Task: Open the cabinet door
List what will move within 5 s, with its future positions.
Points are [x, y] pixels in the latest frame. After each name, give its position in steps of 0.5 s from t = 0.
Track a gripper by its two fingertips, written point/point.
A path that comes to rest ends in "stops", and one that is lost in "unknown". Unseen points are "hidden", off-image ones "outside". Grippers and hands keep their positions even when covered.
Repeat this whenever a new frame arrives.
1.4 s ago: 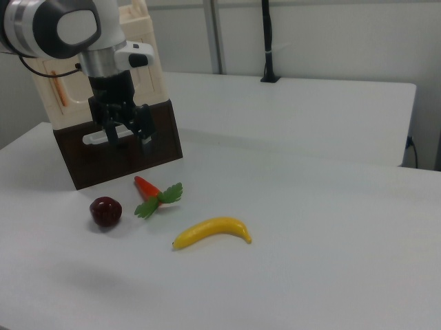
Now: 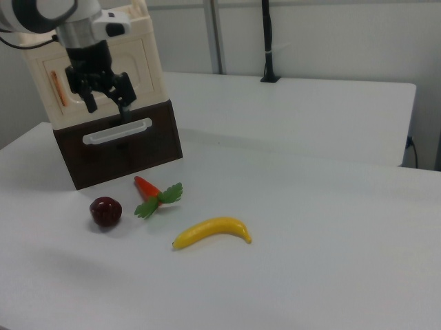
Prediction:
gripper: [127, 119]/[96, 112] [86, 101]/[51, 99] [64, 79]/[28, 80] [75, 76]/[43, 79] [70, 79]/[48, 82] [59, 81]/[53, 82] [59, 83]/[53, 84] [62, 88]/[55, 89] [80, 88]/[52, 90] [70, 69]/[33, 72] [50, 54]/[15, 59]

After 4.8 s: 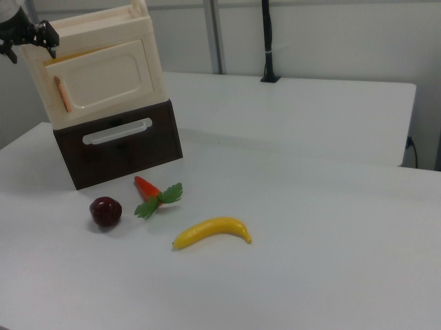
cream cabinet door with orange handle: [103, 80] [105, 81] [107, 83] [117, 84] [131, 86] [139, 86] [148, 85] [155, 82] [162, 79] [169, 76] [166, 79]
gripper: [53, 55]/[17, 60] [53, 61]/[19, 66] [60, 65]/[26, 69] [76, 61]/[41, 65] [76, 70]/[41, 71] [111, 102]/[79, 101] [141, 131]/[111, 128] [172, 128]/[143, 124] [195, 131]/[167, 125] [201, 135]/[172, 128] [182, 152]/[153, 145]

